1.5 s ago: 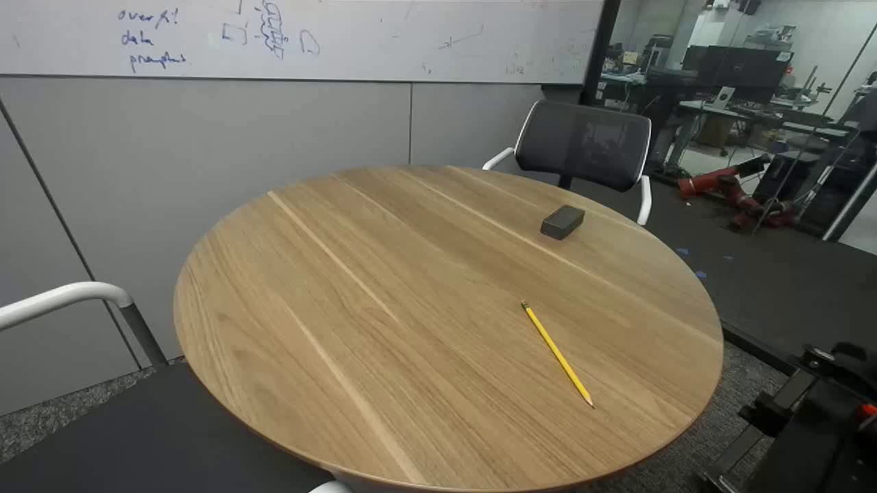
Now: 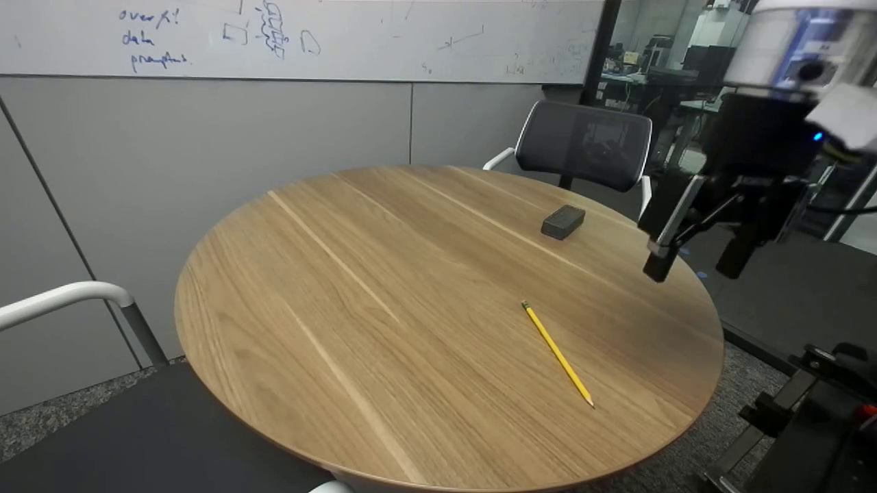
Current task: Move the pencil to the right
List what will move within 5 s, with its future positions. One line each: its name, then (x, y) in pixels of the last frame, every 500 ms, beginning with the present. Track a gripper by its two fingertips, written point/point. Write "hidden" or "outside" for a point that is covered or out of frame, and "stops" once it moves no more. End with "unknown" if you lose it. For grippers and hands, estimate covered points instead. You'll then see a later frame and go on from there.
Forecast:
yellow pencil: (558, 355) (558, 355) (558, 355) (558, 354) (555, 346) (552, 339) (629, 244) (651, 226) (619, 255) (618, 263) (625, 266)
gripper: (725, 272)/(658, 276) (641, 318)/(577, 322) (603, 331)/(542, 336) (572, 339)/(529, 343) (545, 336)/(536, 337) (544, 324)/(539, 325) (621, 233)/(616, 232) (655, 213)/(650, 213) (620, 251)/(615, 251) (622, 257)/(616, 256) (630, 246)/(598, 243)

